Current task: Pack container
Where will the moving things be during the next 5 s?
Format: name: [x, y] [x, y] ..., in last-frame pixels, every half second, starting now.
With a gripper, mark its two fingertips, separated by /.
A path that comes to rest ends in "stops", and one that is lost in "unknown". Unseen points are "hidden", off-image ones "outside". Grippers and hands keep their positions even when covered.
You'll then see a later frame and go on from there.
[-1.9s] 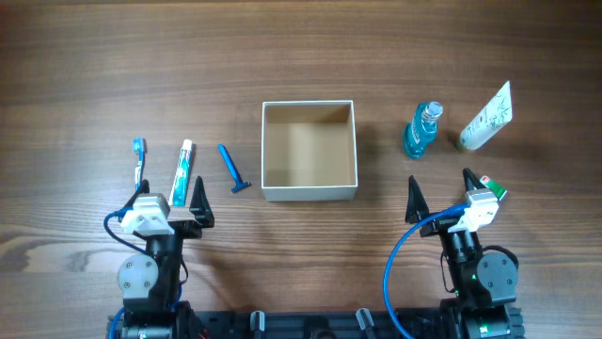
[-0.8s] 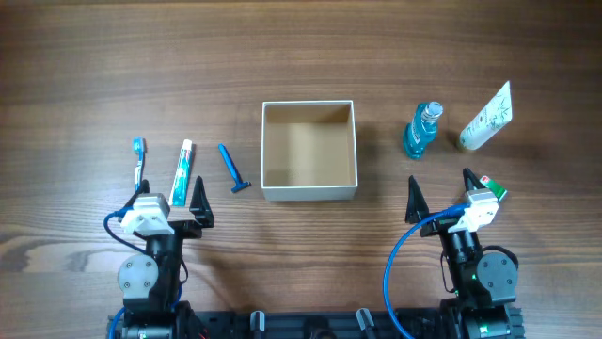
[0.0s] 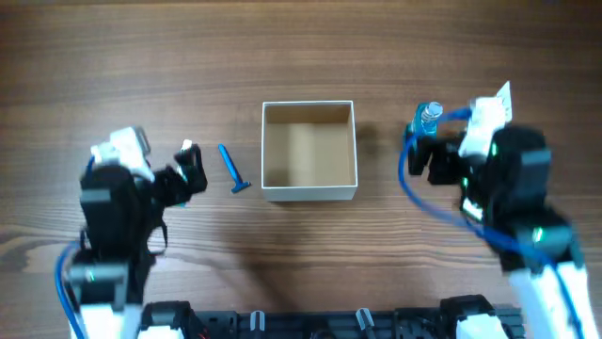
blue mouthwash bottle: [421, 130] [421, 130] [421, 130] [421, 130] [406, 128] [330, 116] [295, 114] [286, 119] stops
robot's left gripper: [150, 163]/[196, 150] [152, 146]/[198, 129] [153, 151]/[199, 133] [153, 151]/[199, 133] [153, 151]/[199, 133] [150, 152]/[196, 134] [122, 170]/[172, 151] stops
robot's right gripper: [409, 135]/[459, 134] [424, 93]/[476, 101] [407, 116]/[448, 119] [412, 118]/[440, 120] [418, 118]/[434, 119] [339, 92]/[359, 90] [286, 112]/[303, 112] [270, 111]/[302, 109] [384, 50]/[441, 63] [488, 93]/[539, 107] [483, 108]/[497, 112]

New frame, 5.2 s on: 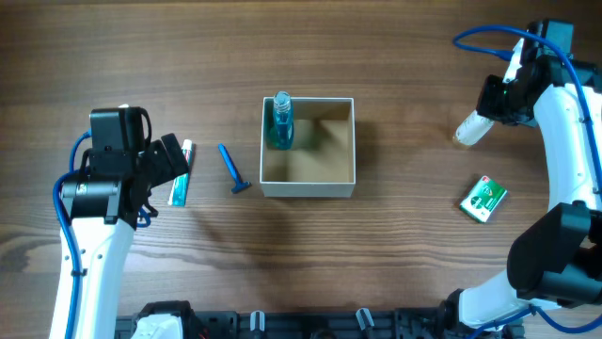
white lotion tube: [483, 118] [462, 110] [372, 82] [331, 118] [325, 120] stops
robot's right gripper: [488, 109]/[492, 110] [483, 114]/[487, 115] [361, 86]/[366, 86] [334, 112]/[339, 112] [319, 113]/[342, 112] [319, 86]/[345, 83] [468, 97]/[511, 133] [481, 169]/[514, 206] [464, 180]/[498, 209] [466, 185]/[500, 214] [475, 190]/[492, 205]

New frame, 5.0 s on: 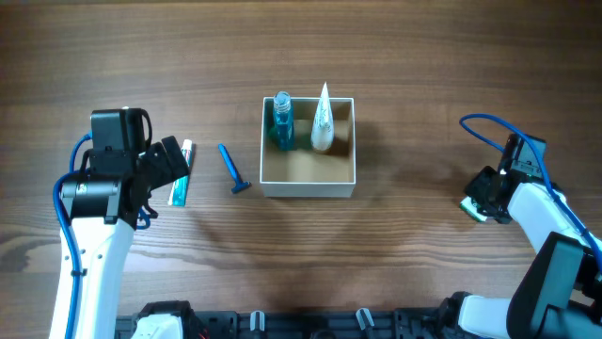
green and white soap box: [483, 199] [461, 133] [377, 130] [347, 140] [330, 154] [305, 175] stops
robot's left gripper: [121, 174]/[172, 156] [121, 174]/[172, 156] [121, 174]/[172, 156] [121, 174]/[172, 156] [121, 174]/[172, 156] [121, 174]/[172, 155] [195, 166]/[239, 150] [214, 173]/[253, 156] [218, 178]/[242, 168] [229, 166]/[230, 166] [282, 149]/[288, 156]
robot's right gripper: [475, 190]/[492, 205] [448, 123]/[470, 130] [347, 124]/[368, 122] [335, 134]/[356, 136] [334, 134]/[358, 137] [391, 110]/[423, 124] [425, 134]/[461, 152] [417, 138]/[454, 152] stops

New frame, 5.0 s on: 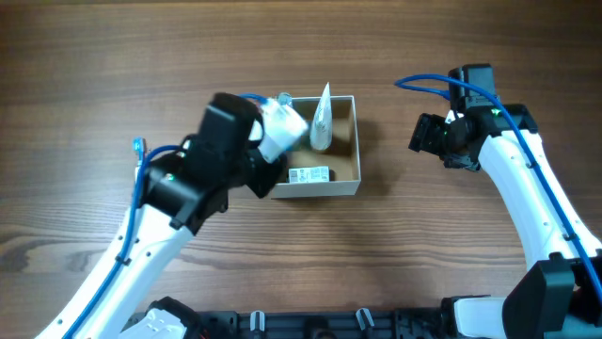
small toothpaste tube: hidden hidden hidden [189, 172] [204, 165] [218, 122] hidden [306, 160] stops
blue and white toothbrush: [138, 179] [138, 179] [138, 179] hidden hidden hidden [138, 179] [138, 179] [138, 179] [138, 179] [156, 172]
robot's left gripper: [282, 149]/[288, 156] [311, 155]/[311, 155] [158, 131]/[210, 136] [180, 177]/[218, 178] [200, 176]/[206, 176] [260, 122]/[261, 122] [315, 153]/[316, 158] [229, 121]/[276, 152] [111, 171]/[157, 153] [137, 183]/[178, 170] [155, 176]/[163, 173]

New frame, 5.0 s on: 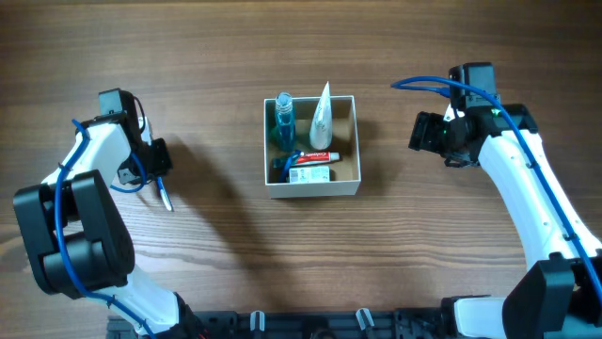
blue and white toothbrush: [156, 172] [203, 144] [271, 140] [317, 158] [311, 163] stops
robot's left gripper: [155, 176]/[163, 173] [186, 135]/[186, 135] [305, 161]/[305, 162] [311, 155]/[312, 159] [285, 104]/[308, 154] [154, 112]/[204, 96] [150, 175]/[207, 172] [133, 208]/[190, 200] stops
robot's right gripper: [416, 138]/[455, 149] [416, 138]/[455, 149] [416, 132]/[455, 143] [414, 133]/[452, 145] [412, 128]/[456, 142] [411, 84]/[459, 83] [441, 153]/[498, 154] [442, 181]/[498, 181] [444, 183]/[501, 184] [435, 176]/[494, 165] [411, 180]/[462, 168]

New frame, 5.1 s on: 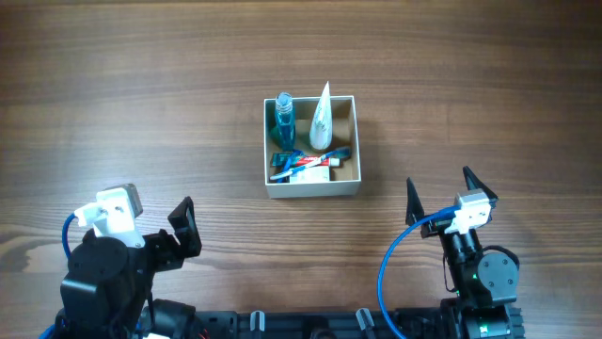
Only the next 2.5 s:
robot's left gripper: [133, 209]/[189, 200] [133, 209]/[189, 200] [98, 230]/[152, 209] [143, 187]/[189, 177] stops

